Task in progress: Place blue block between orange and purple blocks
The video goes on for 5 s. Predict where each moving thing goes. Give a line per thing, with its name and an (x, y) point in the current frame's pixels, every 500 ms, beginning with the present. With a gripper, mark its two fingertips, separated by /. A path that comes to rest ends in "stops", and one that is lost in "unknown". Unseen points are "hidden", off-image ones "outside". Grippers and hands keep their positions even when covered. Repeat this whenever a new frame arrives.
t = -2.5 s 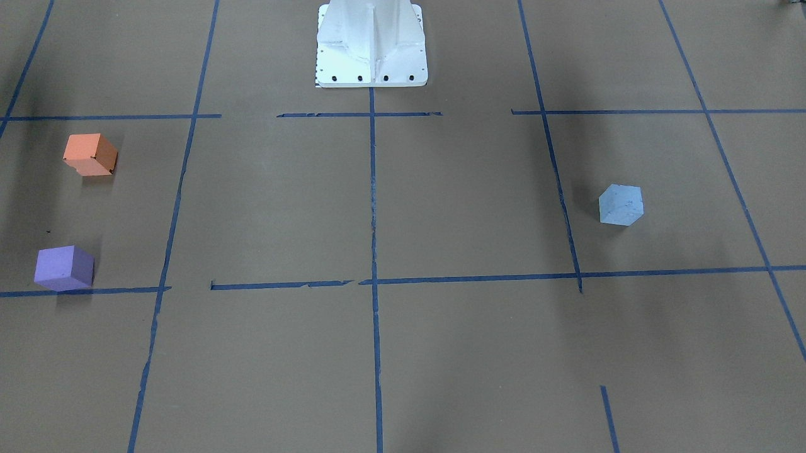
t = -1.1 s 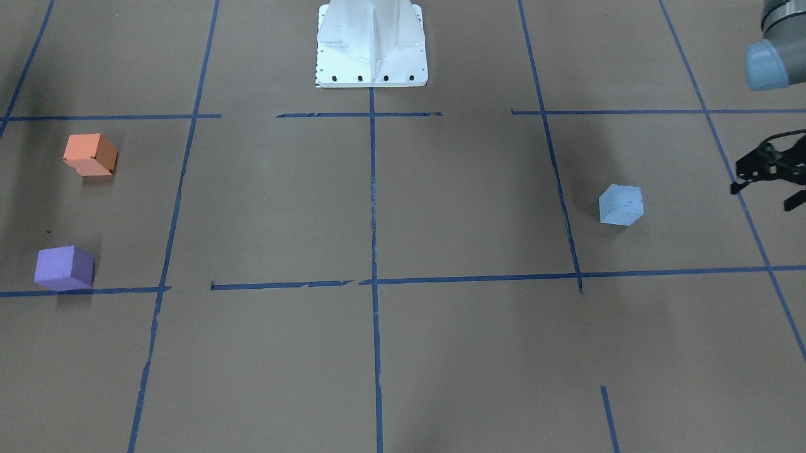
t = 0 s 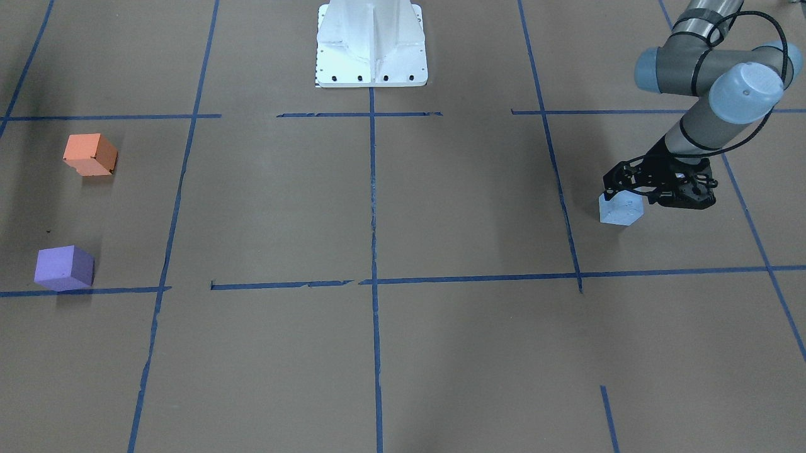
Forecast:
light blue block: (621, 205) (614, 207) (585, 209) (505, 212) (446, 208) (390, 203) stops
robot's left gripper: (645, 202)/(604, 198) (633, 204)/(593, 200) (611, 211)/(585, 209) (524, 211)/(497, 211) (421, 201)/(395, 203) (397, 199)/(371, 200) (425, 206)/(381, 207) (559, 228)/(508, 223) (769, 227)/(712, 216) outside outside
robot's right gripper: outside outside outside outside outside outside outside outside outside (141, 184)/(85, 199) (292, 168)/(242, 178)

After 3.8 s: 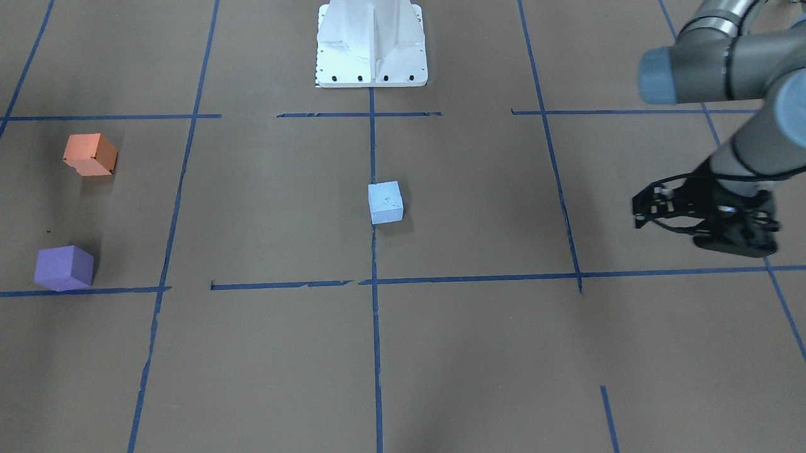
light blue block: (385, 203) (385, 203) (385, 203) (385, 203) (385, 203) (385, 203) (383, 207) (381, 212) (371, 216) (274, 213) (177, 209)
robot's left gripper: (690, 235)/(634, 225) outside/(805, 181) outside stops
robot's right gripper: outside (86, 185)/(28, 202) (242, 171)/(189, 183) (361, 176)/(312, 182) (405, 186)/(358, 191) (412, 195)/(368, 200) (401, 195)/(359, 200) (403, 197)/(368, 202) (387, 212)/(360, 216) (272, 221)/(243, 226) (160, 203)/(130, 205)

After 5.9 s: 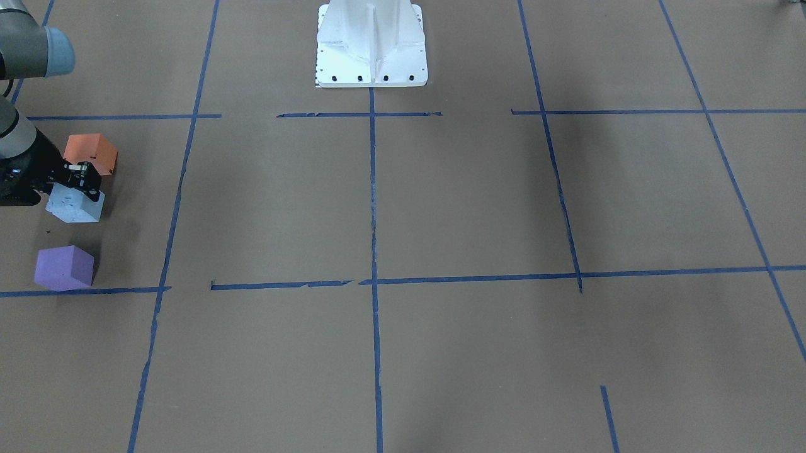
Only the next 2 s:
robot's right gripper: (105, 201)/(70, 202) (63, 196)/(19, 200) outside outside outside

